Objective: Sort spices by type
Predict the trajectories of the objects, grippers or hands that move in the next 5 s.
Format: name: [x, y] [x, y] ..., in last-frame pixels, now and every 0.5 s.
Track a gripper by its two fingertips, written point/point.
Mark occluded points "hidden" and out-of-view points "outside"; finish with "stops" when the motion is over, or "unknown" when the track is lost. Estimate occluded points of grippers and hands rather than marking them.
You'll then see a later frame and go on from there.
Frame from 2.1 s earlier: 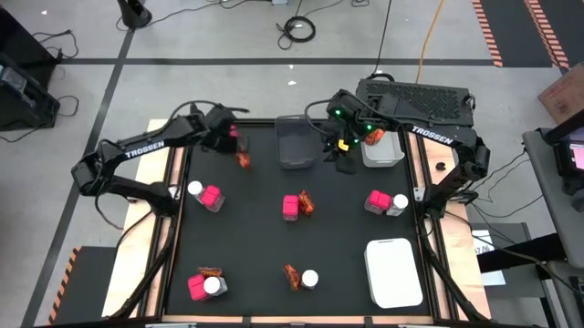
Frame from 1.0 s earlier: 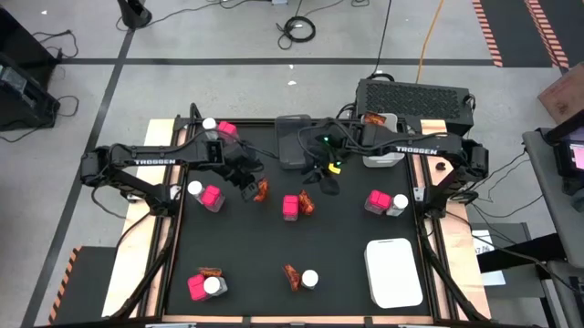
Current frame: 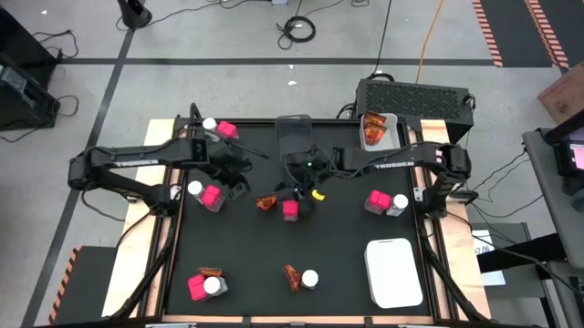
orange-red spice packet: [266, 202] [264, 205] [263, 207] [266, 204] [294, 175] [321, 146] [341, 139] [359, 137] [373, 135] stops
left gripper: [243, 187]/[253, 167] [236, 183]/[246, 166] [229, 180]/[240, 165] [224, 174]/[235, 163] [229, 159]/[236, 151] [234, 145]/[238, 140] [238, 143]/[241, 138] [243, 145]/[244, 139] [247, 146]/[247, 139] stops
right gripper: [276, 200]/[273, 190] [274, 202]/[270, 194] [271, 205]/[268, 199] [274, 201]/[271, 197] [301, 173]/[300, 168] [329, 145]/[328, 140] [347, 139]/[346, 134] [363, 139]/[362, 134] [376, 140]/[374, 134] [376, 143]/[373, 137] [377, 145]/[374, 138]

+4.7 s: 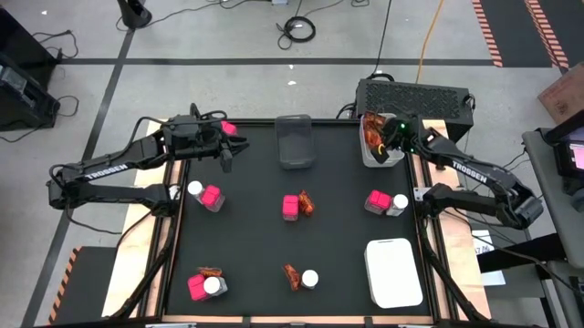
left gripper: [248, 146]/[247, 139] [248, 146]/[247, 139] [249, 146]/[248, 140] [249, 146]/[248, 141] [250, 150]/[249, 144] [251, 153]/[250, 147] [250, 158]/[250, 151] [250, 162]/[250, 156] [249, 166]/[250, 160] stops
right gripper: [376, 144]/[373, 138] [377, 146]/[374, 138] [376, 144]/[374, 134] [374, 141]/[372, 128] [363, 140]/[358, 125] [323, 172]/[320, 156] [318, 185]/[312, 171] [313, 198]/[305, 186] [309, 209]/[299, 198] stops

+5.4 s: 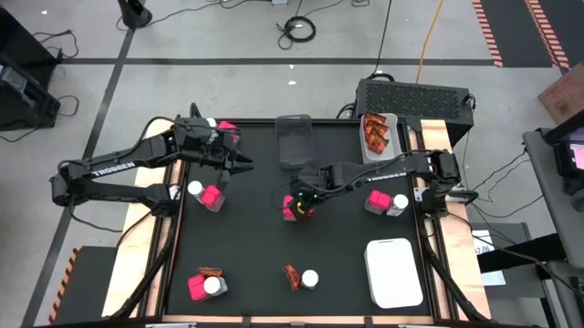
orange-red spice packet: [306, 205] [325, 187] [358, 143] [367, 128] [370, 127] [372, 131] [375, 140] [375, 144] stops
left gripper: [254, 169]/[254, 161] [256, 166]/[256, 159] [265, 140]/[264, 133] [266, 131]/[264, 124] [266, 130]/[264, 123] [265, 135]/[263, 128] [265, 136]/[263, 128] [265, 136]/[263, 128] [264, 137]/[262, 130] stops
right gripper: [307, 207]/[302, 202] [326, 188]/[321, 184] [360, 147]/[356, 142] [370, 133]/[366, 129] [373, 132]/[369, 128] [374, 136]/[369, 133] [378, 142]/[372, 140] [378, 146]/[372, 144] [375, 146]/[368, 143] [372, 144]/[362, 140] [368, 143]/[356, 138]

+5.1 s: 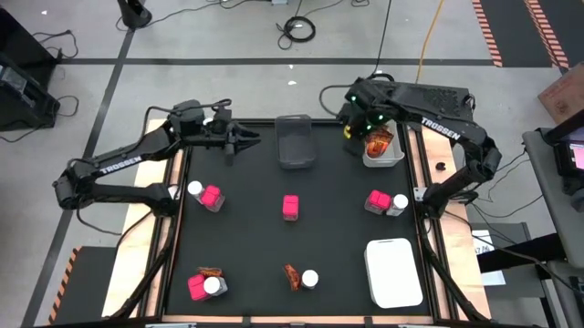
left gripper: [261, 141]/[260, 135] [247, 166]/[248, 159] [242, 183]/[244, 176] [237, 200]/[240, 193] [241, 197]/[243, 190] [252, 193]/[253, 186] [254, 206]/[256, 199] stops
right gripper: [368, 143]/[355, 138] [311, 177]/[308, 166] [298, 215]/[291, 204] [285, 253]/[275, 243] [272, 260]/[268, 246] [282, 275]/[278, 263] [285, 274]/[274, 264] [289, 275]/[277, 265] [293, 275]/[280, 267] [296, 277]/[282, 269] [297, 279]/[283, 272]

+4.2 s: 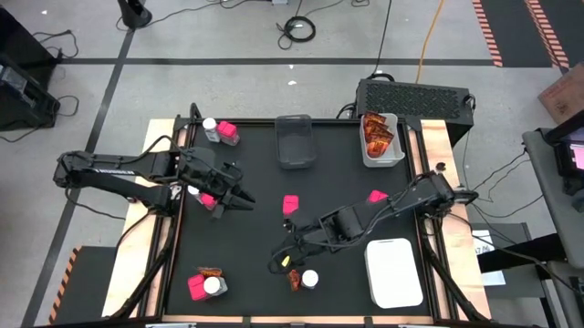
right gripper: [295, 275]/[281, 268] [296, 277]/[282, 270] [297, 280]/[283, 272] [298, 282]/[284, 274] [298, 282]/[284, 275] [298, 282]/[285, 275] [298, 282]/[285, 275] [297, 282]/[286, 276] [295, 279]/[289, 274] [299, 259]/[295, 254] [304, 239]/[300, 235]

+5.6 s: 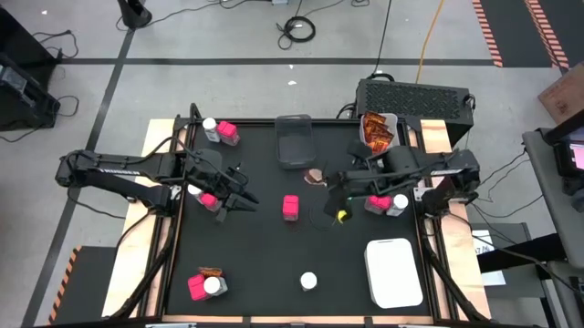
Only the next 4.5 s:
orange-red spice packet: [316, 177] hidden [334, 168] [341, 172] [347, 177] [352, 180] stops
left gripper: [256, 210]/[259, 203] [265, 186]/[266, 179] [268, 148]/[266, 142] stops
right gripper: [323, 183]/[322, 178] [332, 171]/[329, 167] [339, 169]/[335, 166] [344, 174]/[340, 170] [350, 178]/[345, 175] [355, 179]/[347, 176] [358, 175]/[346, 172] [358, 173]/[345, 167] [360, 177]/[347, 170] [360, 179]/[347, 171]

